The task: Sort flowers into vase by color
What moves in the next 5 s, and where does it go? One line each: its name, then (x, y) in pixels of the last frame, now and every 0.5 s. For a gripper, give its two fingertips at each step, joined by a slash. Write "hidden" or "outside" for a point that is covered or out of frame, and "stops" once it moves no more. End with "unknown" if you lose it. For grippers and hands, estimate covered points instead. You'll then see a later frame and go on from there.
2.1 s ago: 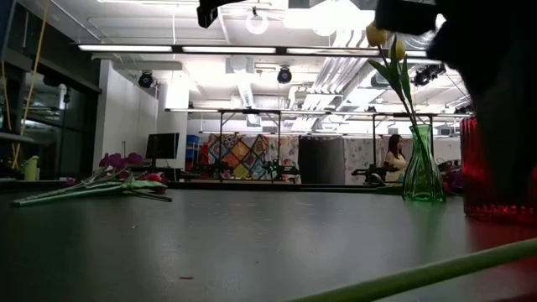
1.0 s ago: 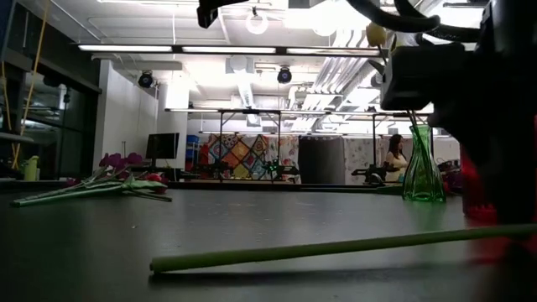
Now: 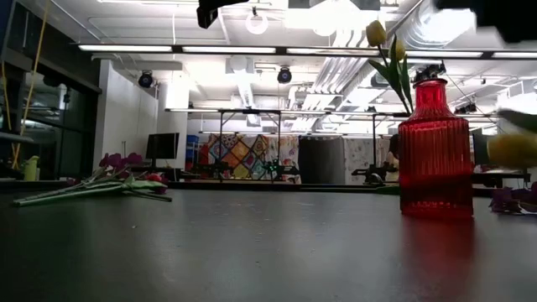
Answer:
yellow tulip: (515, 143) (453, 6) hidden hidden (425, 34) (427, 29) (418, 31) (412, 35) (395, 38) (383, 41) (382, 42)
right gripper: outside outside outside outside (416, 17)/(420, 19) (422, 30)/(426, 32) (413, 43)/(418, 45) (409, 54)/(414, 56) (419, 58)/(430, 66) (428, 60)/(444, 73) (428, 39)/(438, 49)

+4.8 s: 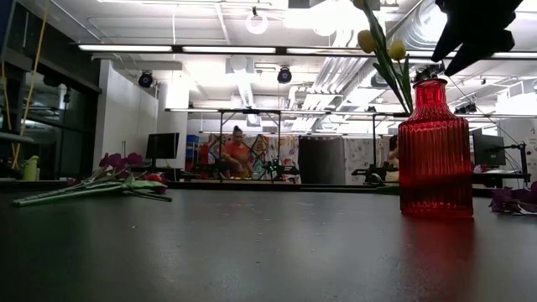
yellow tulip: (382, 42) (382, 42) (382, 42) (385, 46) (388, 51) (392, 55) stops
purple flower bunch: (515, 200) (515, 200) (515, 200) (515, 200) (515, 200) (515, 200) (515, 200) (515, 200) (515, 200) (512, 199) (505, 170)
right gripper: (431, 60)/(445, 75) (423, 7)/(428, 11) outside outside outside outside (421, 25)/(425, 29) (468, 2)/(495, 2) outside outside outside

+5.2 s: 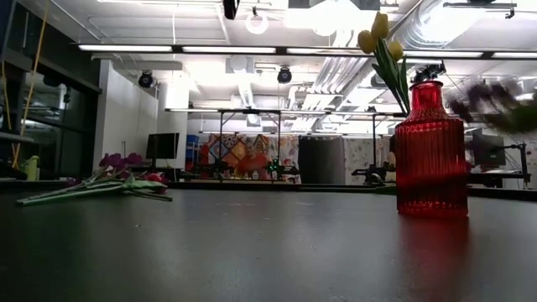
purple flower bunch: (502, 107) (463, 79) (424, 51) (412, 46) (414, 48) (411, 43) stops
purple flower bunch: (101, 178) (101, 178) (101, 178) (101, 178) (101, 178) (101, 178) (101, 178) (101, 178) (101, 178) (101, 178) (121, 150)
left gripper: outside outside outside outside outside outside outside (116, 111)/(129, 99) (73, 181)/(91, 178) (71, 188)/(94, 185) (96, 162)/(116, 161)
right gripper: outside outside outside (391, 13)/(396, 22) (399, 14)/(404, 22) (423, 21)/(427, 25) (424, 18)/(428, 21) (413, 13)/(416, 17) stops

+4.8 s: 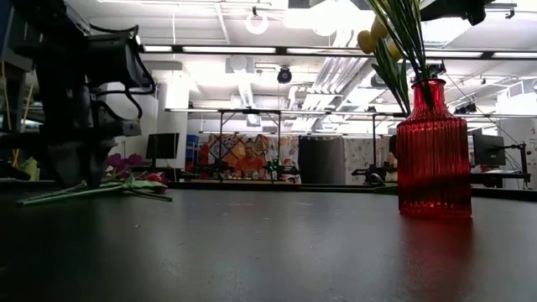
red ribbed glass vase: (433, 154) (433, 154) (434, 154) (434, 154) (434, 154) (434, 154) (429, 155) (418, 155) (412, 155) (408, 155) (407, 155)
purple flower bunch: (409, 40) (409, 40) (409, 40) (409, 40) (410, 40) (412, 40) (412, 41) (409, 42) (406, 42) (398, 43) (394, 44)
purple flower bunch: (101, 178) (152, 109) (204, 41) (276, 17) (362, 22) (407, 30) (402, 40) (405, 46) (403, 49) (397, 49) (394, 49)
pink tulip: (113, 189) (124, 190) (134, 192) stops
left gripper: (71, 190)/(94, 190) (133, 120)/(149, 118) (196, 51)/(203, 46) (270, 19)/(272, 13) (351, 11)/(351, 7) (396, 12)/(394, 8) (397, 25)/(396, 21) (406, 43)/(404, 38) (398, 58)/(397, 49) (375, 69)/(375, 51) (333, 71)/(332, 52)

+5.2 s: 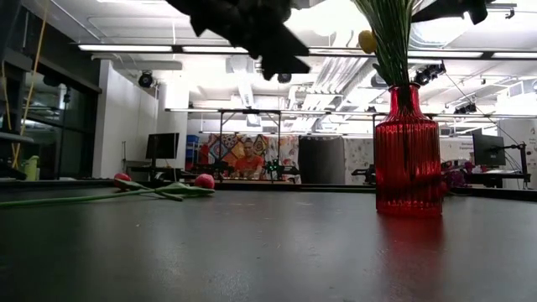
pink tulip: (138, 192) (138, 192) (140, 192) (141, 192) (152, 190) (169, 102) hidden hidden hidden hidden hidden
left gripper: (311, 70)/(310, 53) (266, 83)/(268, 65) (205, 135)/(214, 126) (145, 188)/(159, 187) (140, 198)/(149, 198) (163, 112)/(166, 110) outside outside outside outside outside
right gripper: (409, 18)/(412, 23) (409, 18)/(413, 23) (411, 20)/(414, 24) (412, 22)/(415, 26) (412, 23)/(415, 26) stops

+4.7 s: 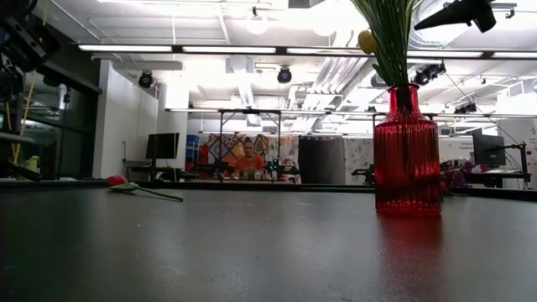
left gripper: outside outside outside outside (128, 39)/(127, 34) (161, 118)/(175, 105) (158, 171)/(177, 157) (122, 171)/(145, 163) (122, 180)/(145, 172) (122, 188)/(145, 181) (122, 193)/(141, 187)
right gripper: (414, 27)/(416, 30) (413, 26)/(415, 29) (413, 26)/(415, 29) (414, 27)/(416, 30) (417, 32)/(420, 35) (419, 34)/(421, 37) (420, 36)/(422, 39) (423, 41)/(425, 44) (424, 46)/(426, 49) (424, 51)/(427, 54) (425, 55)/(428, 57)

